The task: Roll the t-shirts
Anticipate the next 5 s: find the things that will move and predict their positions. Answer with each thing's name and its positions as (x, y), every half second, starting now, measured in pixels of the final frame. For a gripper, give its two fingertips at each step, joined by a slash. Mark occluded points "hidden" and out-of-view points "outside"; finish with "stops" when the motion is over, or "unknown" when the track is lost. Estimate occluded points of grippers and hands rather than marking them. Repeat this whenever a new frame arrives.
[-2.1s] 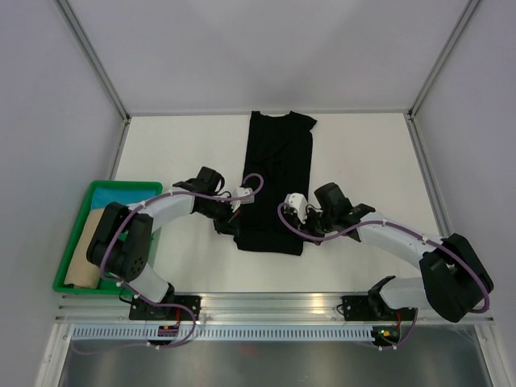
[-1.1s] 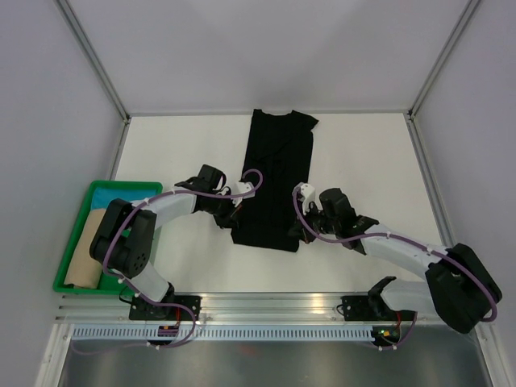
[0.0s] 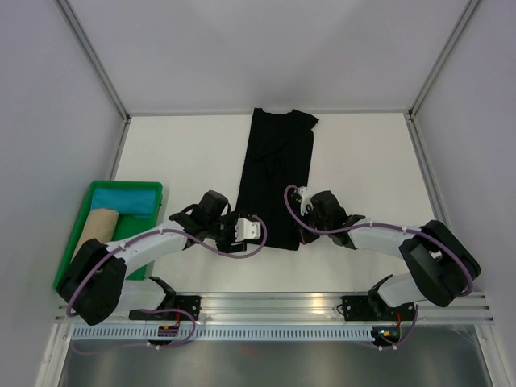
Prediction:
black t-shirt: (273, 179) (273, 179) (273, 180) (272, 183) (271, 186) (268, 190) (265, 190) (265, 188) (265, 186) stops
robot's left gripper: (241, 227)/(242, 248) (241, 231)/(240, 250) (240, 238)/(240, 238) (238, 246)/(238, 246) (238, 249)/(238, 249) (235, 253)/(235, 253) (234, 245)/(234, 245) (234, 238)/(235, 240) (234, 237)/(234, 238) (234, 236)/(234, 238) (235, 228)/(236, 230)
robot's right gripper: (292, 236)/(292, 236) (292, 235)/(292, 235) (288, 231)/(294, 225) (287, 261)/(287, 248) (291, 258)/(291, 251) (291, 256)/(291, 256) (291, 249)/(291, 249) (294, 243)/(296, 237) (287, 234)/(294, 225) (283, 241)/(283, 241) (289, 239)/(289, 239)

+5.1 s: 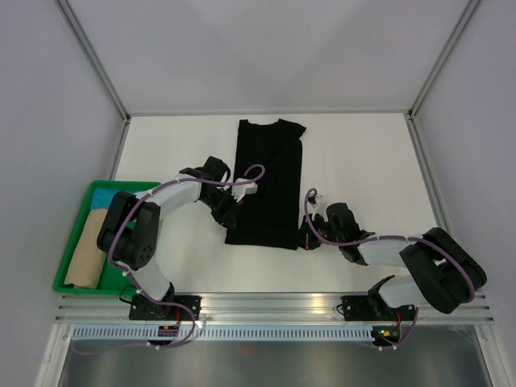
black t-shirt: (267, 184) (267, 183) (267, 182) (267, 181) (267, 181) (267, 177) (267, 177) (266, 181) (260, 198) stops
robot's left gripper: (234, 226)/(236, 228) (223, 197)/(231, 207) (237, 225)/(239, 248) (239, 230)/(239, 245) (240, 235)/(240, 237) (241, 224)/(241, 224) (240, 228)/(240, 228) (238, 230)/(238, 230) (228, 249)/(228, 249) (229, 233)/(229, 246) (230, 242)/(230, 245)
robot's right gripper: (289, 240)/(289, 240) (289, 236)/(289, 236) (290, 235)/(290, 235) (289, 228)/(294, 227) (296, 213)/(302, 209) (283, 247)/(286, 235) (288, 242)/(290, 231) (291, 242)/(291, 242) (289, 255)/(289, 255) (292, 244)/(292, 244) (293, 242)/(293, 242)

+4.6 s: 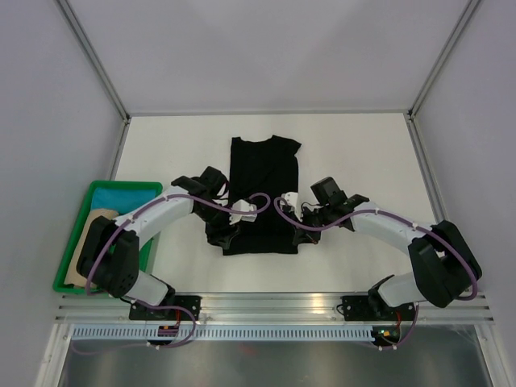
robot's left gripper: (228, 234)/(228, 247) (231, 244)/(231, 244) (234, 239)/(234, 239) (234, 235)/(234, 235) (233, 234)/(233, 234) (228, 249)/(228, 249) (229, 238)/(229, 238) (230, 235)/(230, 236) (229, 232)/(231, 234) (226, 226)/(230, 231) (226, 202)/(231, 214)
robot's right gripper: (293, 242)/(293, 242) (292, 241)/(292, 241) (295, 228)/(300, 220) (289, 231)/(297, 222) (292, 235)/(292, 235) (292, 244)/(292, 244) (294, 235)/(296, 234) (305, 221)/(306, 220) (273, 231)/(273, 231) (275, 230)/(275, 230) (278, 227)/(278, 227)

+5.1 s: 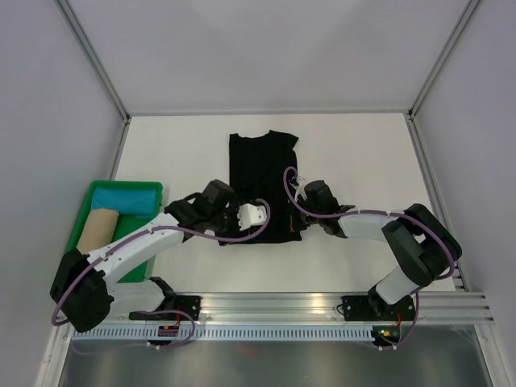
black t-shirt: (263, 189) (264, 187) (265, 184) (264, 183) (263, 189) (262, 194) (261, 195) (260, 194) (260, 194) (257, 200) (257, 210)
robot's left gripper: (236, 222)/(240, 238) (234, 229)/(236, 242) (235, 233)/(235, 233) (234, 222)/(234, 222) (235, 223)/(235, 223) (230, 237)/(230, 237) (228, 231)/(228, 231) (226, 231)/(226, 231) (228, 232)/(228, 232) (220, 242)/(220, 242) (220, 242)/(220, 242)
robot's right gripper: (278, 226)/(278, 226) (278, 224)/(278, 224) (277, 215)/(283, 211) (290, 242)/(295, 219) (296, 236)/(296, 231) (291, 245)/(291, 245) (294, 246)/(294, 240) (289, 246)/(291, 226) (287, 251)/(287, 232) (278, 241)/(278, 241) (283, 247)/(283, 247)

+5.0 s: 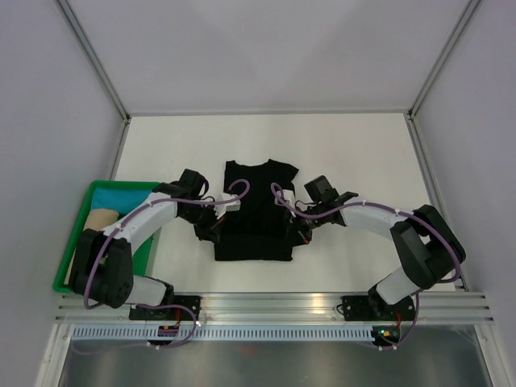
black t-shirt: (257, 211) (256, 207) (256, 207) (256, 206) (256, 205) (256, 204) stops
robot's left gripper: (220, 240)/(220, 240) (222, 231)/(222, 231) (222, 231)/(222, 231) (222, 227)/(222, 227) (216, 215)/(222, 222) (216, 200)/(222, 208) (227, 225)/(230, 231) (228, 228)/(231, 233) (228, 228)/(231, 233) (225, 219)/(230, 227) (225, 219)/(230, 239)
robot's right gripper: (283, 246)/(283, 246) (288, 231)/(292, 225) (275, 242)/(285, 236) (278, 238)/(278, 238) (279, 238)/(279, 238) (279, 236)/(279, 236) (282, 232)/(285, 232) (277, 227)/(282, 219) (280, 257)/(280, 240) (282, 241)/(282, 241) (280, 242)/(280, 242)

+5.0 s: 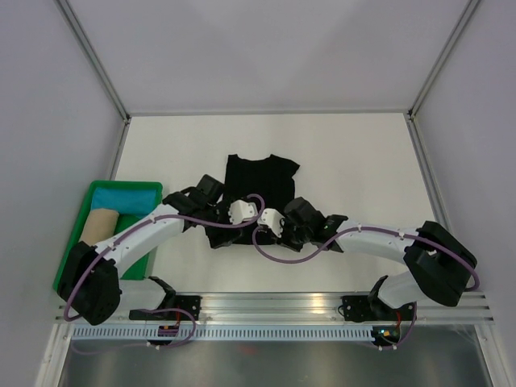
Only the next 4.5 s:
black t-shirt: (257, 201) (260, 202) (256, 218) (256, 218) (255, 219) (254, 220) (256, 217) (252, 228) (252, 224) (252, 223)
robot's left gripper: (225, 223)/(229, 244) (221, 233)/(221, 234) (216, 249)/(216, 249) (215, 248)/(215, 248) (215, 250)/(215, 250) (213, 245)/(215, 252) (219, 239)/(219, 239) (216, 250)/(216, 250) (220, 243)/(220, 243) (219, 241)/(220, 243)
robot's right gripper: (280, 243)/(280, 243) (279, 246)/(279, 246) (278, 257)/(278, 256) (275, 257)/(280, 244) (274, 257)/(274, 257) (274, 255)/(274, 255) (277, 249)/(277, 249) (280, 258)/(280, 258) (288, 246)/(292, 244) (268, 233)/(268, 233)

